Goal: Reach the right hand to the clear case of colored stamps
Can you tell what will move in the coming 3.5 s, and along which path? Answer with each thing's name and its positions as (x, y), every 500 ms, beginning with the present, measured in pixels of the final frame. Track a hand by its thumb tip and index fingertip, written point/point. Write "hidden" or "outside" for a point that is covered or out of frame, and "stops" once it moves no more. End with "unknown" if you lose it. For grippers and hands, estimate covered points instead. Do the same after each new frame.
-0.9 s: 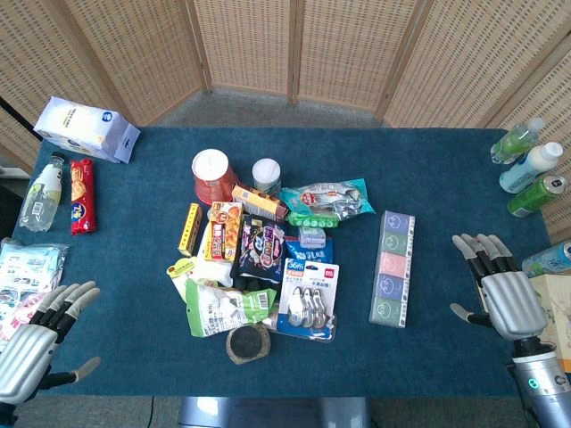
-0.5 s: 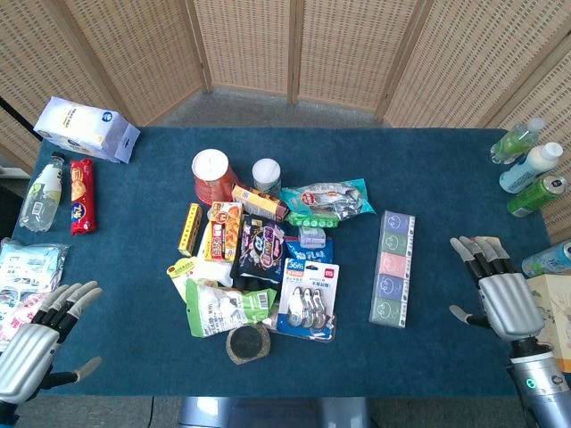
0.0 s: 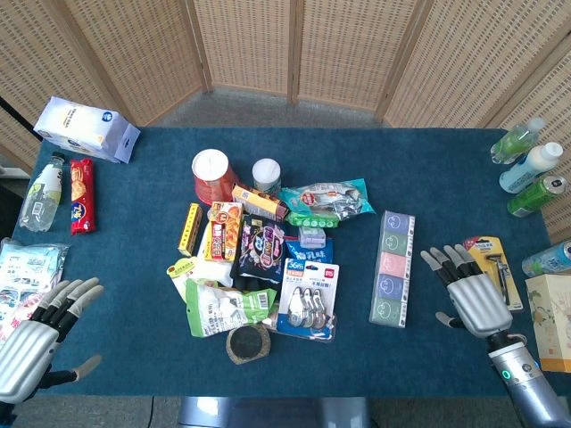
clear case of colored stamps: (393, 268) (393, 268) (390, 268) (378, 264) (376, 263) (376, 263) (379, 266) (385, 270)
left robot hand: (100, 358)/(103, 288) (103, 360)/(106, 290) (100, 364)/(103, 294) (90, 368)/(91, 298) (92, 368)/(93, 298) (88, 369)/(88, 298) (83, 370)/(83, 299) (81, 370)/(81, 299)
right robot hand: (437, 315)/(422, 253) (449, 335)/(423, 276) (439, 343)/(407, 289) (421, 334)/(386, 283) (412, 309)/(374, 263) (388, 302)/(350, 263) (371, 303)/(336, 270) (371, 306)/(340, 276)

